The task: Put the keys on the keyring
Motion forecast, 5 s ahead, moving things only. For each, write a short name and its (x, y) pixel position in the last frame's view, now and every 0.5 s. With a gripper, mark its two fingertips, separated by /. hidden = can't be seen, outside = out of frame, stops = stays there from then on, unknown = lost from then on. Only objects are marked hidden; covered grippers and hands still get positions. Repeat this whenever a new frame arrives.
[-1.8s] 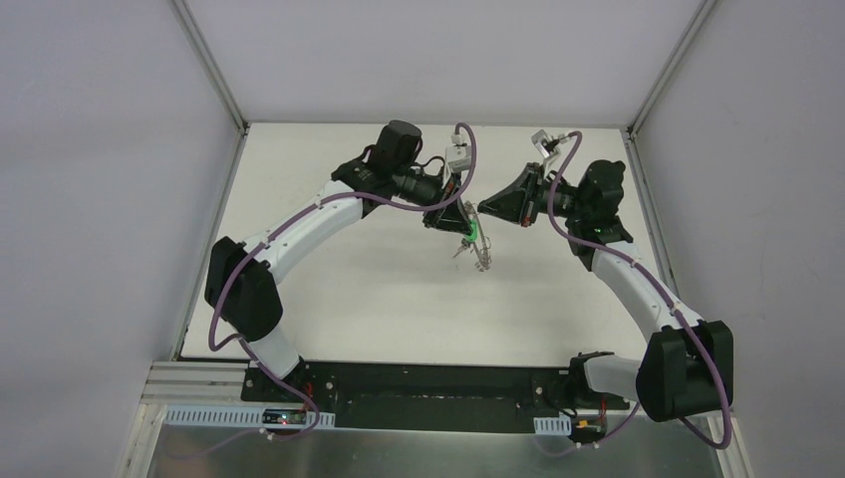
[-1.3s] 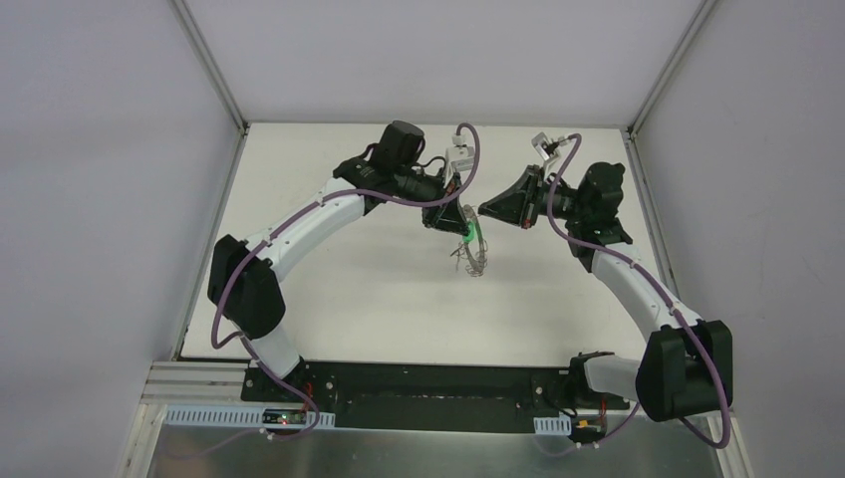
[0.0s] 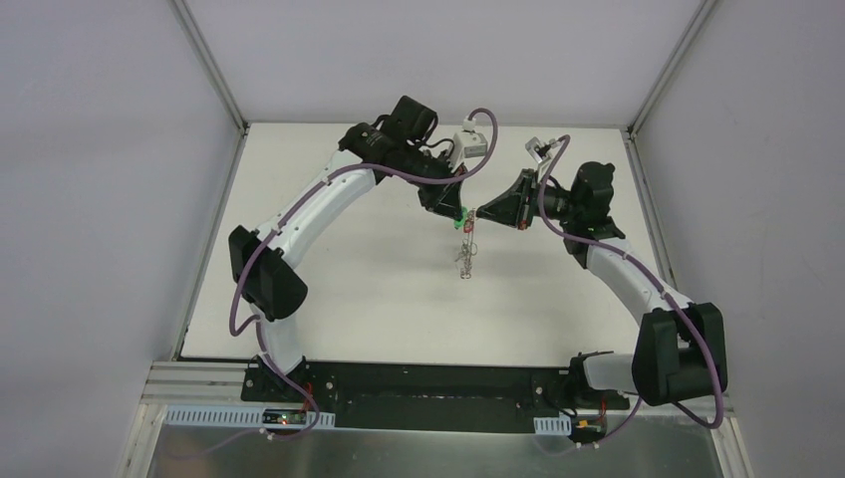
key with green tag: (461, 219) (460, 218) (459, 217) (459, 222) (458, 228) (459, 234) (463, 237) (463, 233) (462, 231) (459, 221) (458, 226)
robot's left gripper: (463, 215)/(463, 217) (461, 215)/(462, 217) (461, 213)/(462, 214) (460, 214)/(461, 215) (460, 219)/(461, 221) (462, 229)/(463, 230) (466, 232)/(467, 233) (466, 227)/(466, 229) (465, 226)/(466, 227) (461, 216)/(461, 217) (460, 221)/(461, 222)

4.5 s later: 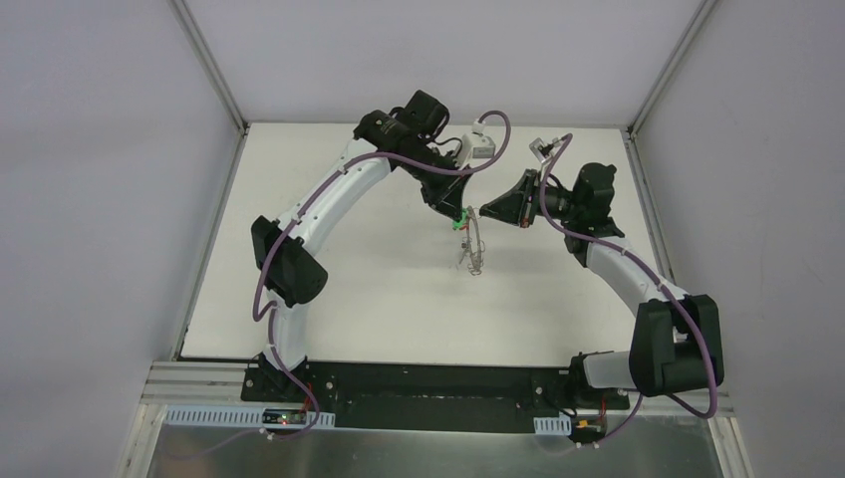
large metal keyring disc: (474, 242) (473, 242) (471, 243) (470, 244) (470, 244) (470, 243) (468, 244) (454, 251) (440, 258) (425, 272) (408, 285)
key with green tag: (459, 221) (458, 226) (459, 235) (465, 241) (464, 237) (463, 233) (458, 231) (443, 236) (428, 242) (403, 259) (369, 281)
key with red tag: (466, 224) (467, 223) (473, 221) (475, 222) (475, 221) (474, 221) (471, 222) (462, 230) (453, 239) (431, 250) (409, 255)
key with black tag: (463, 252) (466, 254) (470, 251) (467, 253) (469, 252) (470, 251) (468, 252) (462, 252) (456, 251) (450, 252) (445, 255)
robot's left gripper: (461, 216)/(461, 217) (460, 222)/(461, 223) (463, 230)/(464, 231) (468, 236)/(469, 237) (467, 234)/(467, 235) (468, 227)/(468, 228) (463, 223)/(463, 224) (454, 221)/(454, 222) (443, 223)/(443, 224) (408, 253)/(408, 255) (370, 276)/(370, 277)

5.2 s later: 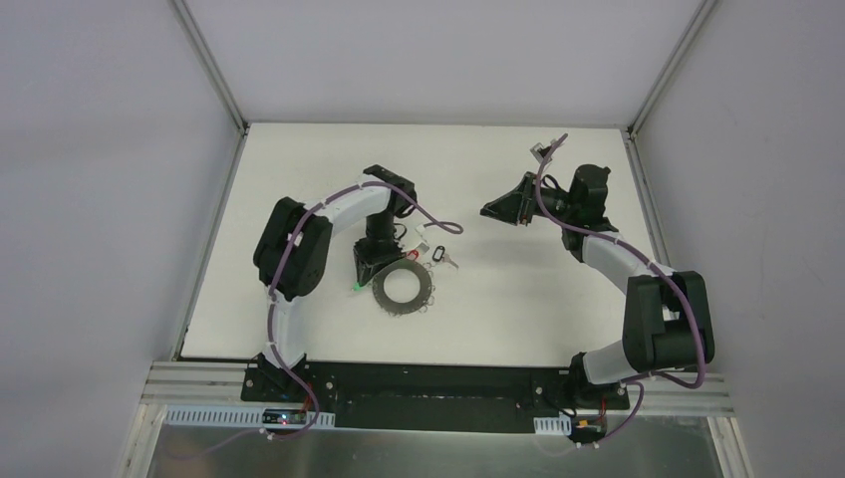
robot's left gripper: (361, 284)/(361, 285) (352, 290)/(353, 292) (342, 284)/(349, 296) (342, 259)/(355, 280) (313, 211)/(339, 230) (273, 202)/(317, 214) (253, 214)/(301, 215) (261, 215)/(307, 218) (265, 219)/(310, 223) stops
robot's right gripper: (481, 209)/(483, 207) (483, 208)/(485, 206) (483, 209)/(485, 207) (491, 205)/(495, 200) (495, 193)/(514, 183) (507, 196)/(532, 190) (514, 192)/(541, 187) (524, 193)/(553, 191) stops

